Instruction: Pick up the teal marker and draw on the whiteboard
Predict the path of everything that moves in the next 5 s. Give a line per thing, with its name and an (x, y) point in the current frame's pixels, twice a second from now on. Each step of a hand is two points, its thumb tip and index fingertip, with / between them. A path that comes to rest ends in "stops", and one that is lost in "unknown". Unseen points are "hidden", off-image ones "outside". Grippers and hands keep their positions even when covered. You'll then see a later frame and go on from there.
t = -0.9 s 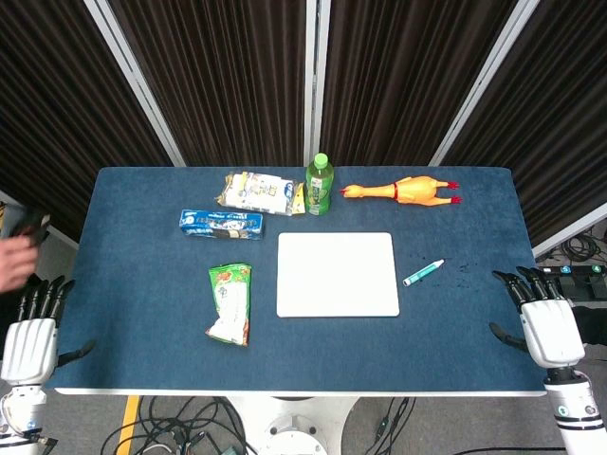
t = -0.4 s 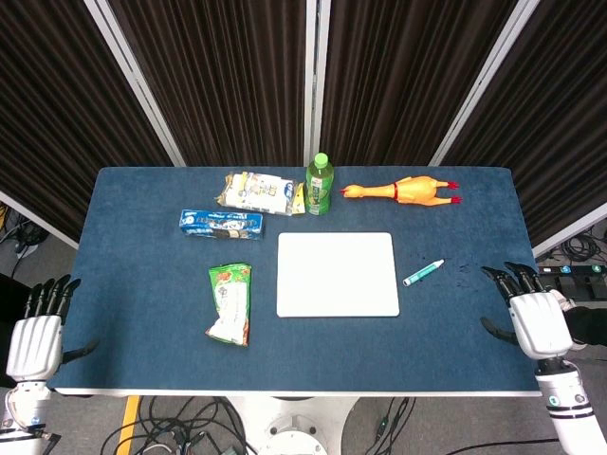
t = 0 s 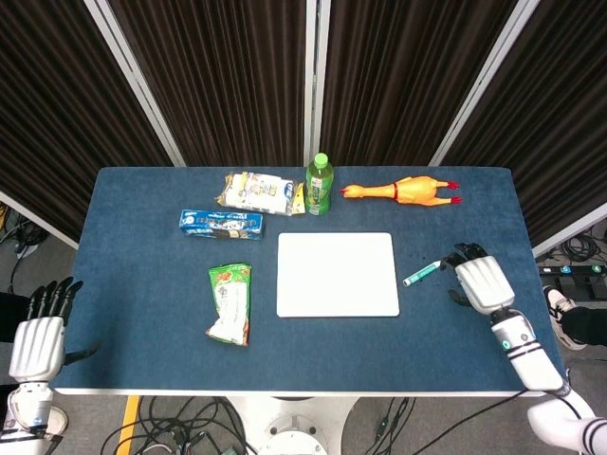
teal marker: (424, 272) (424, 272) (424, 272) (426, 272) (422, 270) (395, 271) (356, 266) (340, 259) (319, 273) (323, 271) (326, 269)
right robot hand: (449, 291)/(441, 263) (410, 281)/(400, 261) (408, 279)/(399, 263) (411, 280)/(402, 264) (408, 278)/(400, 262) (383, 275)/(381, 265) (346, 264)/(347, 256) (330, 257)/(332, 249) (311, 273)/(311, 265) (317, 272)/(317, 263) (320, 269)/(321, 260)

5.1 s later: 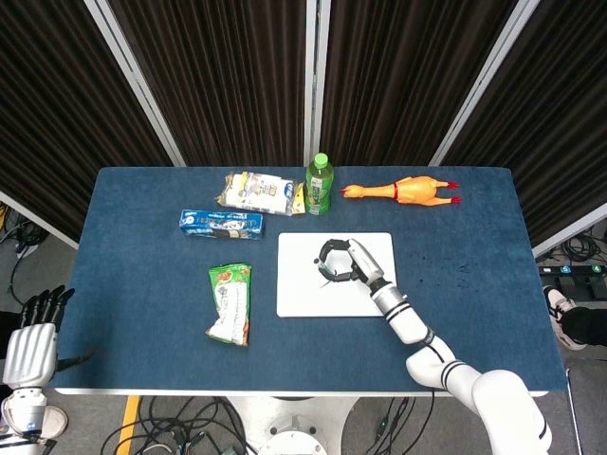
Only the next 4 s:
teal marker: (325, 270) (356, 272) (333, 273) (322, 274) (330, 285) (366, 287) (415, 274) (431, 272) (424, 265)
right robot hand: (320, 269)/(321, 261) (347, 272)/(348, 264) (324, 274)/(324, 266) (314, 276)/(314, 268) (320, 288)/(319, 280) (356, 292)/(354, 282) (404, 281)/(399, 268) (436, 285)/(424, 259) (453, 287)/(434, 247)

